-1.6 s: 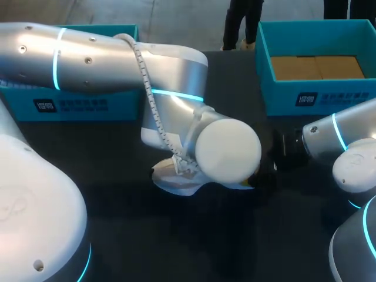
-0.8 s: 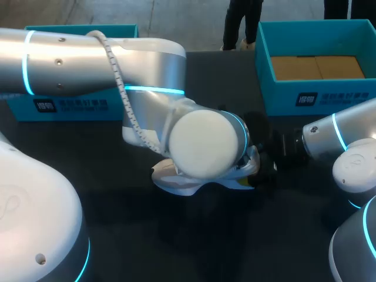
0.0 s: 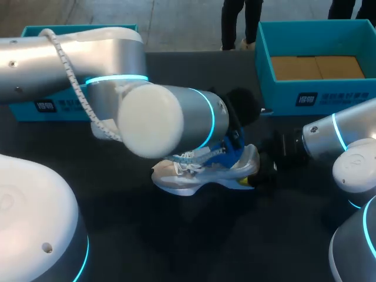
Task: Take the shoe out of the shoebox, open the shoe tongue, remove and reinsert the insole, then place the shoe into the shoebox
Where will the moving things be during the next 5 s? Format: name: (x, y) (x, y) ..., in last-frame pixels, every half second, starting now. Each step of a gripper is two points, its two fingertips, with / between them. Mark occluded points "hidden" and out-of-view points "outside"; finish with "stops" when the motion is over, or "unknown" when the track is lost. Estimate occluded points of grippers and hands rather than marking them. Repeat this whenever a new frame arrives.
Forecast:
blue and black insole: (230, 139) (234, 127) (236, 116) (234, 115) (236, 111) (240, 106) (254, 89) (258, 78) (250, 69) (237, 60) (248, 72)
robot's left gripper: (240, 116)/(241, 117) (244, 105)/(245, 106) (248, 87)/(249, 89) (244, 87)/(245, 89) (244, 87)/(245, 88) (251, 80)/(252, 81) (265, 61)/(266, 62) (266, 47)/(267, 48) (255, 32)/(255, 32) (236, 19)/(237, 19) (251, 31)/(251, 30)

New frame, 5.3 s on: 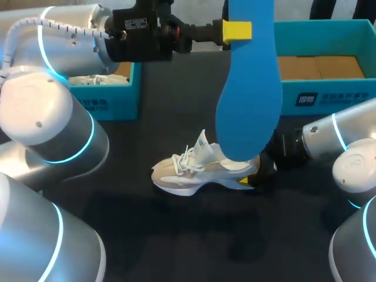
robot's right gripper: (239, 182)/(240, 160) (239, 182)/(240, 160) (239, 182)/(240, 159) (240, 181)/(241, 156) (243, 178)/(244, 154) (243, 175)/(244, 152) (243, 175)/(244, 152) (244, 176)/(245, 152) (251, 173)/(252, 149) (251, 167)/(253, 144) (249, 166)/(252, 142)

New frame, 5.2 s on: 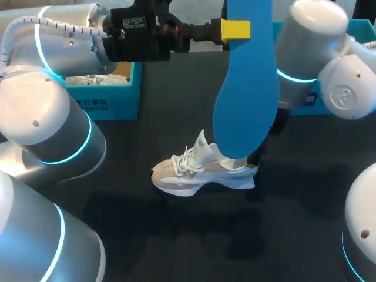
robot's right gripper: (250, 166)/(253, 142) (246, 165)/(249, 140) (245, 164)/(247, 138) (242, 162)/(244, 137) (242, 162)/(244, 137) (242, 162)/(244, 137) (242, 162)/(244, 136) (232, 156)/(234, 131) (224, 161)/(225, 138) (222, 162)/(224, 146) (222, 156)/(222, 155)

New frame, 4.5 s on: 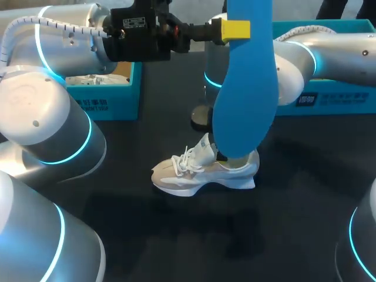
white and beige sneaker: (207, 168) (205, 162) (203, 157) (205, 155) (206, 154) (207, 153) stops
robot's right gripper: (222, 162)/(224, 146) (222, 156)/(222, 155) (225, 150)/(226, 149) (223, 152)/(224, 152) (221, 159)/(222, 159) (225, 160)/(226, 159) (225, 162)/(226, 161) (224, 165)/(225, 165) (212, 162)/(228, 162) (208, 158)/(235, 156) (208, 157)/(236, 155)

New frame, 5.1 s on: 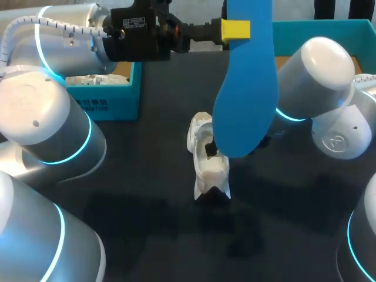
blue and black insole: (247, 71) (247, 71) (247, 71) (247, 71) (247, 71) (247, 71) (247, 71) (244, 72) (229, 74) (213, 77) (209, 78)
robot's left gripper: (250, 29)/(250, 29) (250, 29)/(250, 29) (250, 29)/(250, 29) (250, 29)/(250, 29) (250, 29)/(250, 29) (250, 29)/(250, 29) (250, 29)/(250, 29) (248, 36)/(248, 36) (224, 56)/(223, 57) (210, 70)/(209, 72) (212, 65)/(211, 67)
robot's right gripper: (208, 157)/(236, 155) (206, 154)/(234, 153) (211, 144)/(236, 146) (222, 125)/(239, 131) (230, 114)/(239, 126) (240, 97)/(246, 115) (248, 87)/(249, 107) stops

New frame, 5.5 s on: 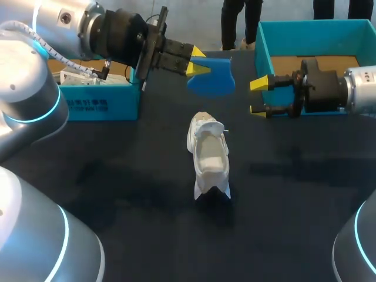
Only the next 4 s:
blue and black insole: (211, 78) (210, 84) (206, 105) (202, 113) (205, 120) (214, 118) (220, 114) (223, 112) (227, 109)
robot's left gripper: (211, 65)/(211, 68) (207, 80)/(206, 82) (204, 108)/(203, 110) (200, 122)/(199, 123) (205, 130)/(205, 131) (215, 125)/(215, 126) (227, 124)/(227, 124) stops
robot's right gripper: (250, 88)/(251, 109) (251, 88)/(251, 108) (251, 88)/(251, 108) (251, 88)/(251, 108) (246, 89)/(246, 110) (237, 93)/(236, 114) (232, 96)/(232, 108) (230, 100)/(230, 106) (230, 103)/(230, 104)

